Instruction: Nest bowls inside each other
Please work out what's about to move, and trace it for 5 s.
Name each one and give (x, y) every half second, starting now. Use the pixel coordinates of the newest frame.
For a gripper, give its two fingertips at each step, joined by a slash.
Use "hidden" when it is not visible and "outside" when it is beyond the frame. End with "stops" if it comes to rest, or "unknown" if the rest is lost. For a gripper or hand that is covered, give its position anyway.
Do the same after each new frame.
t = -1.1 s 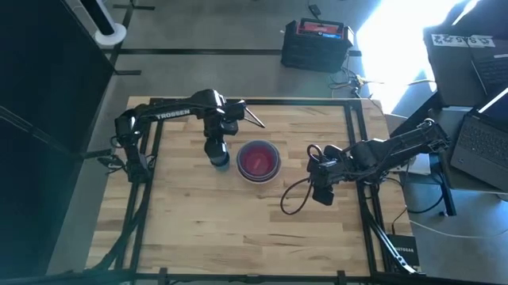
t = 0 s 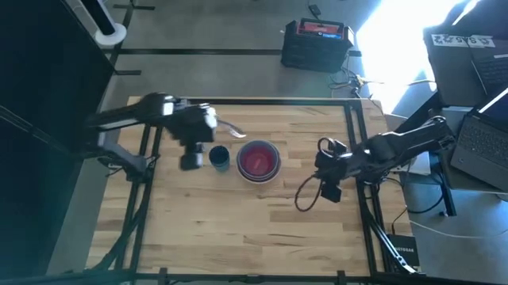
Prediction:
robot's left gripper: (204, 151)/(204, 151) (171, 152)/(171, 152) (174, 155)/(174, 155) (187, 159)/(187, 159) (184, 159)/(184, 159) (184, 159)/(184, 159) (184, 160)/(184, 160) (184, 159)/(184, 159) (184, 159)/(184, 159) (190, 157)/(190, 157) (196, 166)/(196, 166)
robot's right gripper: (313, 179)/(314, 174) (297, 141)/(297, 141) (329, 138)/(329, 138) (333, 143)/(333, 143) (321, 140)/(321, 140) (314, 148)/(314, 148) (312, 155)/(312, 155) (311, 154)/(311, 154) (311, 154)/(311, 154) (314, 156)/(314, 156) (313, 160)/(313, 160)

